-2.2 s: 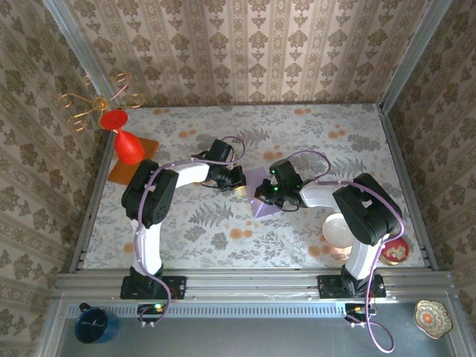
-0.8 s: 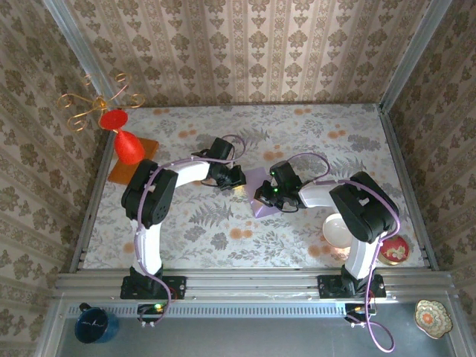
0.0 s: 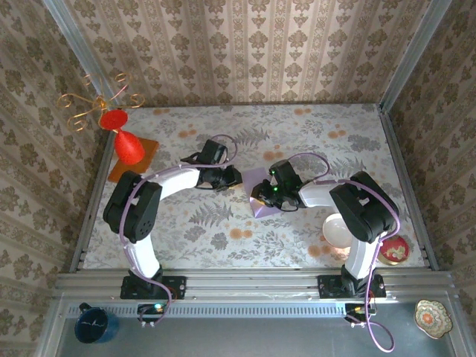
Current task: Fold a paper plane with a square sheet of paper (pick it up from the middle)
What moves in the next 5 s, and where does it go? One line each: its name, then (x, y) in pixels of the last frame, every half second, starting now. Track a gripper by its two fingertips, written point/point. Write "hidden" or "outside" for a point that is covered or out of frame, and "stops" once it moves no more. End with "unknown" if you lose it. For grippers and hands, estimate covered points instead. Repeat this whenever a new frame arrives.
robot's left gripper: (237, 183)/(241, 182) (251, 196)/(252, 195) (251, 196)/(252, 196) (250, 196)/(250, 196) (250, 196)/(250, 196) (250, 193)/(250, 193) (262, 205)/(262, 205) (261, 208)/(261, 208) (258, 212)/(259, 212) (246, 221)/(246, 221) (256, 210)/(256, 210)
robot's right gripper: (253, 195)/(257, 198) (256, 198)/(257, 198) (256, 198)/(257, 198) (260, 191)/(260, 191) (264, 195)/(264, 196) stops

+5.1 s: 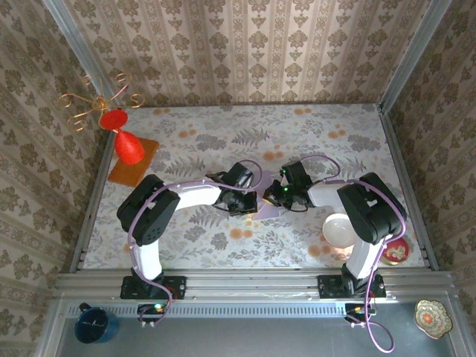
purple sheet of paper: (263, 195) (264, 196) (264, 196) (263, 196) (263, 196) (262, 196) (261, 196) (259, 196) (258, 196) (255, 193) (249, 177)
robot's left gripper: (255, 211)/(255, 211) (254, 211)/(255, 211) (253, 212)/(254, 212) (252, 212)/(252, 212) (250, 194)/(252, 194) (250, 195)/(252, 194) (248, 196)/(249, 196) (247, 197)/(248, 197) (246, 198)/(247, 197) (238, 196)/(242, 194) (224, 193)/(236, 184)
robot's right gripper: (265, 197)/(266, 198) (262, 197)/(262, 197) (264, 200)/(264, 200) (280, 187)/(281, 188) (272, 197)/(278, 201) (266, 200)/(272, 205) (265, 200)/(269, 204) (263, 199)/(267, 202) (257, 196)/(260, 199) (258, 198)/(259, 198) (253, 177)/(254, 177)

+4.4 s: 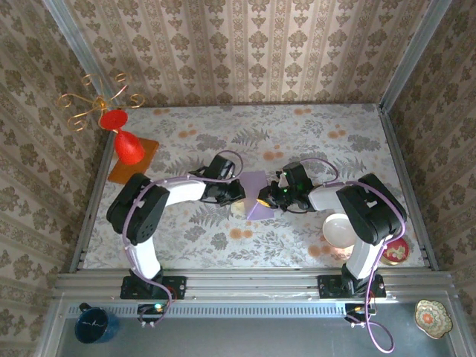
purple sheet of paper: (257, 196) (250, 180) (245, 168) (245, 167) (244, 166) (225, 163) hidden (235, 193) (237, 193) (239, 193) (242, 194)
robot's left gripper: (242, 197)/(244, 196) (225, 194)/(235, 187) (235, 182)/(246, 173) (241, 179)/(245, 175) (240, 177)/(240, 176) (223, 174)/(224, 174) (224, 181)/(225, 182) (239, 201)/(251, 202) (211, 197)/(226, 191) (197, 205)/(217, 193) (206, 207)/(225, 198)
robot's right gripper: (257, 197)/(259, 199) (255, 184)/(256, 184) (248, 168)/(248, 168) (248, 165)/(249, 166) (262, 165)/(267, 170) (277, 168)/(286, 173) (298, 166)/(308, 173) (302, 170)/(312, 177) (253, 188)/(262, 191) (232, 203)/(241, 204) (246, 211)/(253, 210)

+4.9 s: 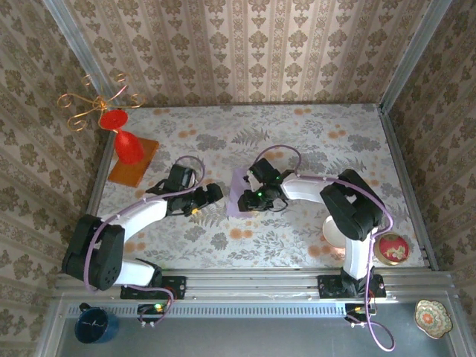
purple sheet of paper: (241, 193) (245, 195) (250, 196) (251, 196) (251, 196) (251, 195) (251, 192) (251, 191) (251, 191) (250, 192) (247, 194)
robot's left gripper: (201, 206)/(220, 196) (223, 210)/(238, 203) (231, 214)/(240, 209) (236, 215)/(243, 210) (239, 204)/(244, 200) (240, 198)/(240, 198) (242, 194)/(242, 194) (241, 194)/(241, 193) (241, 193)/(241, 193) (241, 193)/(241, 193) (230, 192)/(234, 188)
robot's right gripper: (242, 208)/(249, 208) (252, 201)/(260, 204) (256, 200)/(262, 203) (256, 200)/(262, 203) (257, 200)/(262, 203) (256, 198)/(263, 201) (251, 194)/(264, 189) (241, 216)/(250, 203) (246, 210)/(254, 198) (248, 205)/(252, 199) (248, 207)/(249, 207)

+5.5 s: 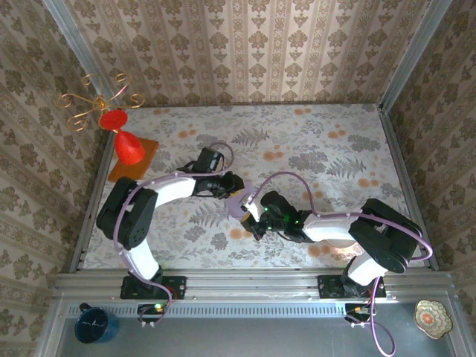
robot's left gripper: (240, 190)/(244, 188) (243, 198)/(245, 197) (243, 198)/(245, 197) (242, 196)/(245, 194) (236, 194)/(238, 193) (236, 196)/(237, 195) (236, 196)/(237, 196) (236, 196)/(237, 196) (233, 191)/(236, 190) (235, 204)/(236, 203) (241, 209)/(242, 208)
robot's right gripper: (242, 220)/(243, 220) (245, 216)/(245, 216) (251, 212)/(251, 211) (252, 214)/(253, 213) (251, 213)/(252, 213) stops

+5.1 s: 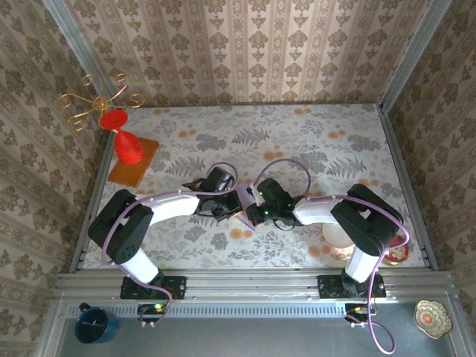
robot's right gripper: (249, 211)/(249, 211) (249, 211)/(249, 211) (249, 211)/(249, 211) (252, 200)/(260, 199) (252, 210)/(254, 210) (246, 216)/(247, 216) (248, 220)/(249, 220) (249, 221)/(249, 221) (262, 235)/(263, 235) (254, 221)/(255, 221) (256, 225)/(256, 225)

